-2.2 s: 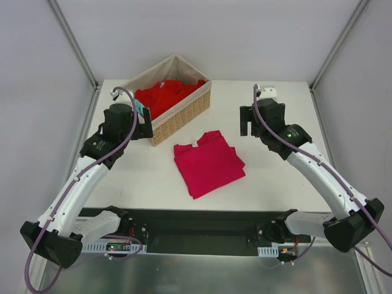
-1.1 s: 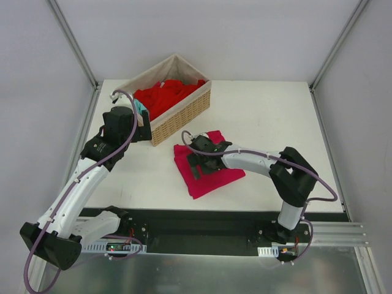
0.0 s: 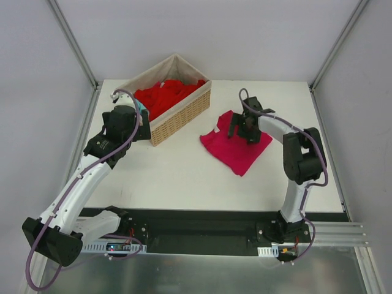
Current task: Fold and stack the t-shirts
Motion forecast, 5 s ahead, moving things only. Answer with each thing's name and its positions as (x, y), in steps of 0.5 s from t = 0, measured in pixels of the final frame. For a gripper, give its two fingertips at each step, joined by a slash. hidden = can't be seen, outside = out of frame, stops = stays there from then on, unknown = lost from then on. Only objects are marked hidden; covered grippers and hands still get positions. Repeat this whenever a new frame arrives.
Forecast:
folded magenta t-shirt: (236, 143) (251, 125) (267, 119) (285, 116) stops
wicker laundry basket: (165, 101) (165, 101) (165, 101) (165, 101) (165, 101) (162, 100) (152, 98) (133, 100) (99, 108) stops
red t-shirt: (167, 98) (167, 98) (167, 98) (167, 98) (167, 98) (165, 99) (155, 98) (137, 98) (102, 103) stops
robot's left gripper: (120, 129)/(144, 128) (121, 129)/(145, 128) (121, 127)/(145, 127) (139, 110)/(162, 112) (172, 98)/(190, 106) (181, 103)/(181, 103) (167, 101)/(167, 101) (150, 102)/(151, 102) (116, 101)/(117, 101) (120, 97)/(121, 97) (105, 103)/(125, 99)
robot's right gripper: (230, 138)/(247, 142) (247, 117)/(263, 124) (271, 105)/(285, 115) (276, 85)/(293, 95) (242, 102)/(264, 105) (252, 114)/(274, 116) (248, 121)/(270, 123) (244, 125)/(266, 126) (240, 129)/(262, 128) stops

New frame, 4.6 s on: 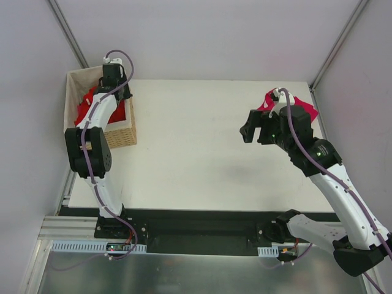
red t-shirt: (102, 102) (102, 103) (102, 104) (101, 104) (118, 109) (163, 121) (209, 134) (217, 154) stops
robot's left gripper: (122, 95)/(124, 95) (101, 101)/(122, 97) (86, 93)/(109, 87) (93, 115)/(112, 108) (103, 109)/(103, 109) (131, 66)/(131, 66) (196, 115)/(196, 115) (190, 157)/(206, 162) (181, 132)/(201, 137) (140, 138)/(163, 135) (128, 145)/(151, 140)
robot's right gripper: (241, 128)/(263, 128) (238, 131)/(260, 130) (237, 133)/(258, 132) (238, 135)/(260, 133) (236, 136)/(258, 134) (230, 142)/(251, 138) (237, 143)/(260, 140) (241, 147)/(264, 144) (227, 152)/(249, 149) (184, 162)/(203, 152) (179, 174)/(197, 163)

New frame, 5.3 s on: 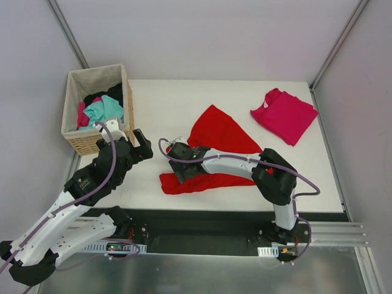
red t-shirt: (217, 156) (199, 140) (153, 110) (186, 155) (200, 168) stops
robot's left gripper: (125, 146)/(148, 141) (122, 148)/(145, 142) (125, 147)/(148, 141) (134, 148)/(157, 143) (148, 147)/(171, 145) (165, 122)/(186, 121) (175, 127)/(191, 127) (177, 125)/(190, 124) (180, 134)/(190, 133) (184, 134)/(184, 134) (177, 132)/(177, 132)
robot's right gripper: (183, 177)/(196, 170) (182, 156)/(182, 156) (202, 99)/(202, 99) (232, 164)/(232, 164) (240, 165)/(245, 164) (226, 150)/(248, 146) (235, 146)/(259, 143) (234, 148)/(258, 144) (234, 149)/(258, 146) (236, 152)/(259, 148) (226, 173)/(248, 166)

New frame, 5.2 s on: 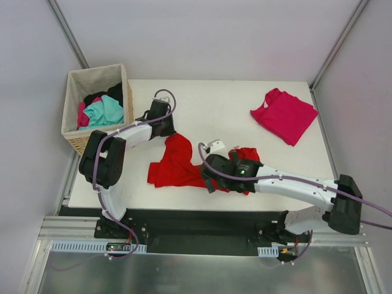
red t-shirt: (201, 167) (201, 167) (201, 167) (201, 167) (201, 167) (201, 167) (196, 157) (194, 147) (204, 163) (214, 185) (221, 211)
robot's left gripper: (174, 132)/(174, 132) (173, 133)/(173, 133) (173, 134)/(173, 134) (172, 134)/(172, 134) (172, 135)/(172, 135) (172, 135)/(172, 135) (166, 112)/(166, 112) (142, 95)/(142, 95) (114, 127)/(114, 127) (98, 139)/(98, 139) (59, 161)/(59, 161)
robot's right gripper: (211, 182)/(232, 173) (206, 192)/(222, 184) (214, 191)/(229, 186) (212, 184)/(218, 182) (214, 183)/(216, 182) (218, 183)/(218, 183) (214, 147)/(214, 147) (255, 117)/(255, 117) (308, 107)/(308, 107) (355, 122)/(355, 122) outside

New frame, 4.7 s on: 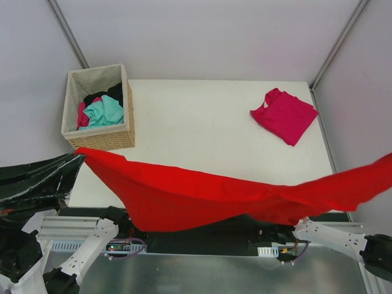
red t-shirt: (227, 194) (214, 210) (205, 194) (203, 176) (201, 157) (198, 134) (221, 132) (236, 173) (213, 199) (200, 182) (198, 165)
robot's left gripper: (84, 144)/(84, 144) (76, 143)/(76, 143) (148, 108)/(148, 108) (156, 112)/(156, 112) (145, 88)/(145, 88) (143, 86)/(143, 86) (121, 57)/(121, 57) (75, 115)/(75, 115) (116, 93)/(116, 93) (154, 106)/(154, 106) (155, 87)/(155, 87)
robot's right gripper: outside outside (263, 106)/(263, 106) (268, 103)/(268, 103) (252, 78)/(252, 78) (243, 81)/(243, 81) (291, 52)/(291, 52) outside (318, 95)/(318, 95) (255, 94)/(255, 94) (249, 70)/(249, 70)

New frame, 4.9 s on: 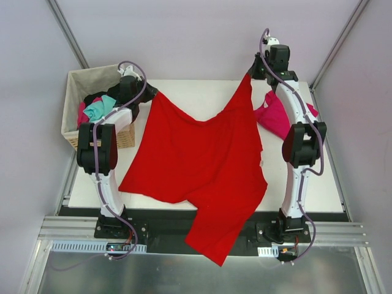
robot's left gripper: (156, 89)/(156, 89) (144, 92)/(158, 82) (147, 91)/(161, 81) (154, 96)/(169, 88) (153, 99)/(168, 90) (152, 97)/(167, 89) (151, 94)/(166, 86) stops
robot's right gripper: (250, 71)/(250, 71) (239, 80)/(254, 82) (256, 81)/(274, 84) (277, 109)/(295, 115) (283, 117)/(301, 123) (287, 117)/(305, 121) (293, 112)/(311, 117) (286, 98)/(307, 102) (288, 118)/(308, 121) (281, 120)/(300, 122) (272, 113)/(290, 115)

